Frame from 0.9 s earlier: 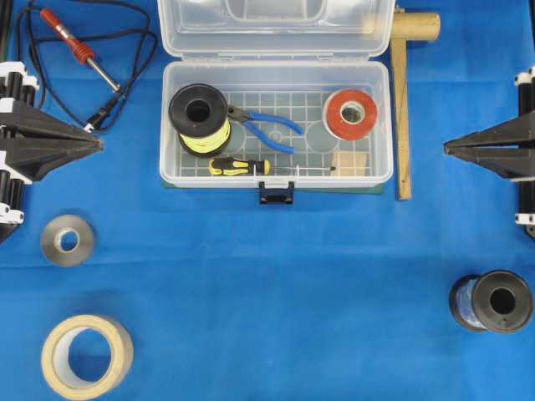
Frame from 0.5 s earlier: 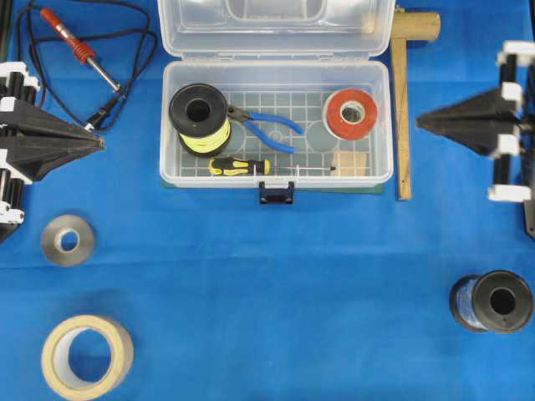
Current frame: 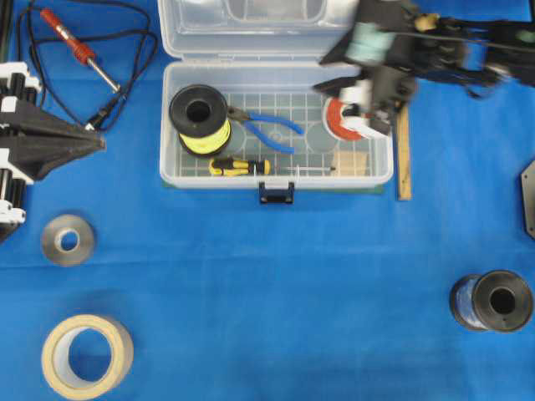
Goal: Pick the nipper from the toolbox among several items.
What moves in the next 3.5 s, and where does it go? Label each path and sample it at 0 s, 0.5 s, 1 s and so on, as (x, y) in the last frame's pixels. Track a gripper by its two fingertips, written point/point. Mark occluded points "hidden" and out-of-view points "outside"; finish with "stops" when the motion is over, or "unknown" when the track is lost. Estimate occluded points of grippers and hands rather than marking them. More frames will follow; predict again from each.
blue-handled nipper: (262, 127) (262, 127) (259, 124) (256, 111) (260, 129) (272, 215) (257, 274) (257, 272)
robot's right gripper: (308, 95)/(319, 60) (271, 117)/(282, 82) (269, 127)/(279, 96) (270, 120)/(273, 110) (280, 85)/(284, 72) (281, 216)/(281, 201) (279, 270)/(280, 257) (282, 281)/(286, 245)

